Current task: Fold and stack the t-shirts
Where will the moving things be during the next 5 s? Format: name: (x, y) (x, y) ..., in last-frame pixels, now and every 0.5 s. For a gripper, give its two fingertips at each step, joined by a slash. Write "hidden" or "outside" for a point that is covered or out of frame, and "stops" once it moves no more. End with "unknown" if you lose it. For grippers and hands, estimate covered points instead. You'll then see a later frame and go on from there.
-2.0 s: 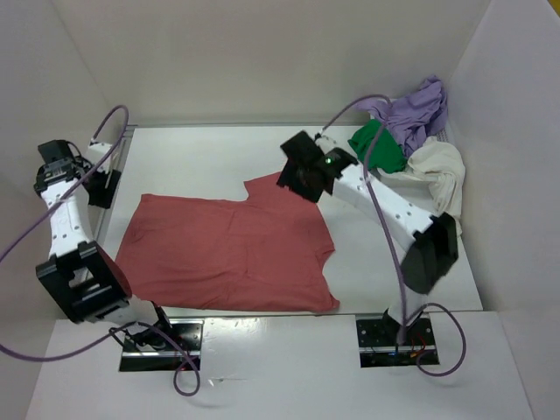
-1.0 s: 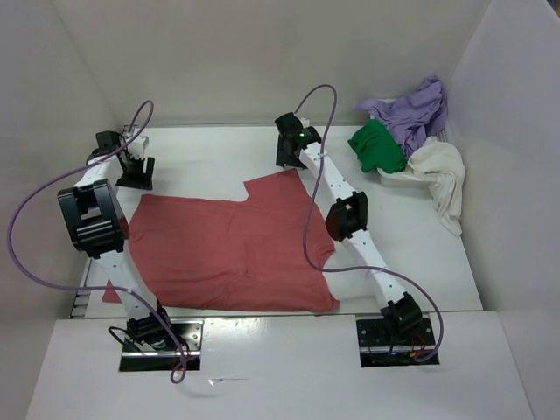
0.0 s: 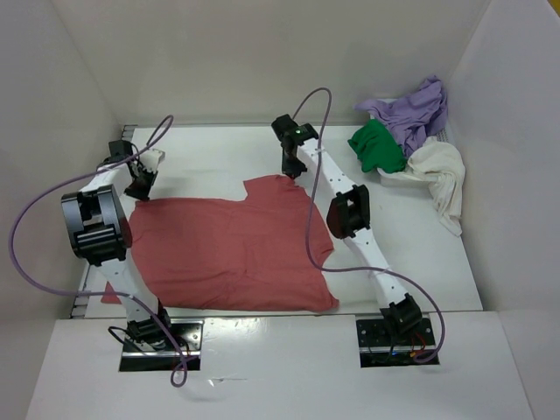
red t-shirt: (228, 252) (223, 260) (220, 267) (218, 270) (218, 270) (217, 271) (216, 271) (216, 271) (216, 271) (212, 270) (212, 235)
robot's left gripper: (147, 198)/(147, 198) (139, 209)/(139, 209) (120, 224)/(120, 224) (121, 239)/(121, 239) (122, 251)/(128, 258) (122, 255)/(129, 263) (101, 220)/(117, 231) (110, 227)/(128, 237) (108, 226)/(126, 236) (104, 229)/(122, 238) (93, 232)/(114, 241)
robot's right gripper: (293, 178)/(293, 178) (289, 226)/(289, 226) (290, 257)/(290, 257) (292, 273)/(292, 273) (291, 278)/(291, 278) (288, 289)/(288, 289) (298, 299)/(320, 309) (321, 303)/(338, 319) (321, 287)/(336, 300) (318, 290)/(318, 290) (307, 211)/(307, 211)

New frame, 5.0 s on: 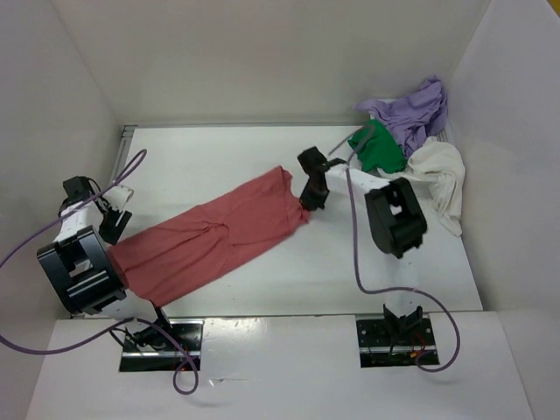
red t-shirt: (212, 235) (213, 212) (213, 212) (213, 212) (213, 212) (216, 214) (241, 223) (246, 226) stops
robot's left gripper: (93, 232)/(114, 241) (106, 240)/(126, 248) (114, 254)/(135, 262) (112, 251)/(135, 261) (116, 251)/(137, 262) (118, 251)/(139, 263) (153, 231)/(169, 248) (192, 230)/(193, 259) (211, 265)/(191, 283) (221, 298)/(196, 301) (216, 302)/(196, 303)
robot's right gripper: (307, 211)/(307, 211) (283, 146)/(306, 149) (236, 210)/(267, 204) (195, 293)/(213, 289) (178, 294)/(194, 293) (198, 293)/(198, 293) (266, 300)/(266, 300) (284, 305)/(303, 306) (282, 298)/(302, 300) (287, 292)/(307, 294) (285, 290)/(303, 291)

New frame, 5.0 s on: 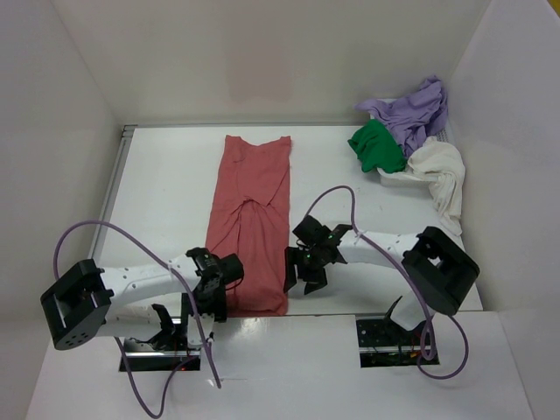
red t-shirt: (249, 228) (249, 228) (251, 226) (252, 211) (253, 196) (253, 189) stops
robot's left gripper: (216, 303)/(194, 303) (218, 302)/(218, 302) (227, 297)/(227, 297) (221, 236)/(221, 236) (227, 193)/(227, 193) (229, 188)/(229, 188) (219, 181)/(221, 191) (198, 175)/(212, 194) (179, 180)/(197, 197) (180, 182)/(198, 199) (192, 193)/(203, 215)
robot's right gripper: (285, 290)/(304, 291) (280, 294)/(297, 296) (282, 308)/(282, 308) (283, 250)/(283, 250) (286, 208)/(286, 208) (283, 195)/(289, 198) (282, 196)/(282, 196) (260, 214)/(260, 214) (250, 219)/(250, 219) (254, 181)/(254, 181) (271, 161)/(275, 161)

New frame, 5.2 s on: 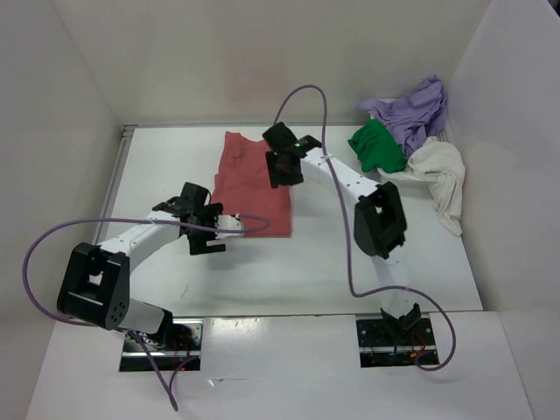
red t-shirt: (253, 187) (253, 187) (253, 186) (256, 205) (262, 235) (265, 243) (266, 236) (267, 228) (267, 223) stops
robot's left gripper: (206, 222)/(207, 248) (209, 218)/(208, 244) (213, 231)/(213, 231) (216, 244)/(216, 244) (214, 265)/(214, 265) (229, 232)/(229, 232) (234, 202)/(234, 202) (237, 194)/(237, 194) (230, 185)/(233, 188) (242, 183)/(246, 187) (235, 193)/(239, 197)
robot's right gripper: (276, 187)/(289, 185) (276, 232)/(294, 234) (282, 231)/(282, 231) (291, 249)/(291, 249) (288, 295)/(288, 295) (298, 251)/(298, 251) (298, 220)/(298, 220) (298, 210)/(300, 210) (308, 186)/(311, 187) (289, 207)/(289, 207) (308, 194)/(308, 194)

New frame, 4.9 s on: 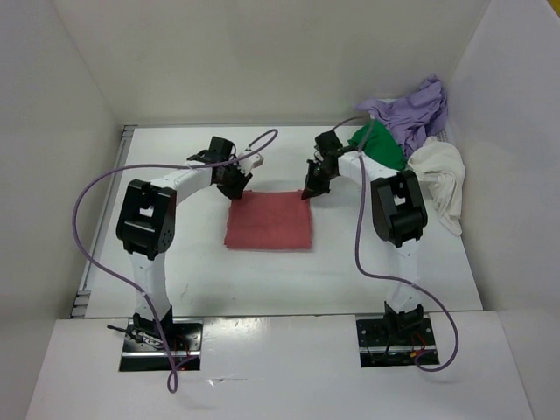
red t-shirt: (270, 220) (268, 219) (267, 218) (267, 218) (259, 212) (207, 181) (165, 152) (152, 144) stops
robot's left gripper: (237, 192)/(241, 197) (222, 174)/(239, 187) (220, 205)/(236, 216) (230, 213)/(246, 223) (244, 215)/(244, 215) (174, 177)/(174, 177) (140, 150)/(140, 150) (112, 142)/(133, 147) (122, 132)/(146, 138) (160, 120)/(182, 132) (162, 146)/(181, 157)
robot's right gripper: (303, 197)/(303, 197) (310, 193)/(310, 193) (319, 193)/(319, 193) (327, 199)/(327, 199) (333, 197)/(334, 197) (338, 191)/(338, 191) (345, 197)/(345, 197) (339, 199)/(340, 199) (338, 202)/(339, 202) (340, 210)/(342, 210) (341, 215)/(343, 215)

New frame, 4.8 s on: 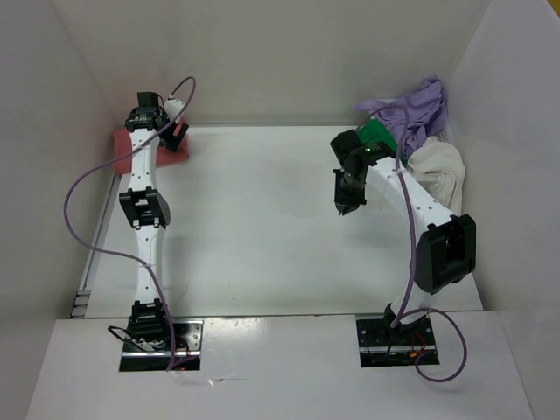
cream t-shirt: (437, 175) (437, 175) (437, 175) (437, 175) (437, 175) (437, 175) (421, 160) (359, 190) (307, 234) (293, 248) (293, 248)
purple t-shirt: (411, 114) (411, 114) (411, 114) (411, 114) (411, 114) (411, 115) (410, 117) (410, 130) (410, 135) stops
robot's left gripper: (159, 138)/(178, 148) (163, 150)/(180, 161) (158, 156)/(175, 168) (151, 118)/(172, 131) (227, 97)/(240, 120) (232, 111)/(243, 130) (233, 120)/(245, 141) (209, 147)/(224, 171) (172, 158)/(195, 180) (200, 188)/(216, 210) (218, 214)/(229, 236)
robot's right gripper: (341, 213)/(342, 213) (343, 216)/(345, 216) (343, 216)/(345, 216) (360, 169)/(390, 179) (411, 143)/(436, 155) (423, 158)/(426, 160) (424, 122)/(424, 122) (463, 57)/(463, 57) (280, 130)/(292, 133) (265, 185)/(297, 181) (324, 260)/(352, 269)

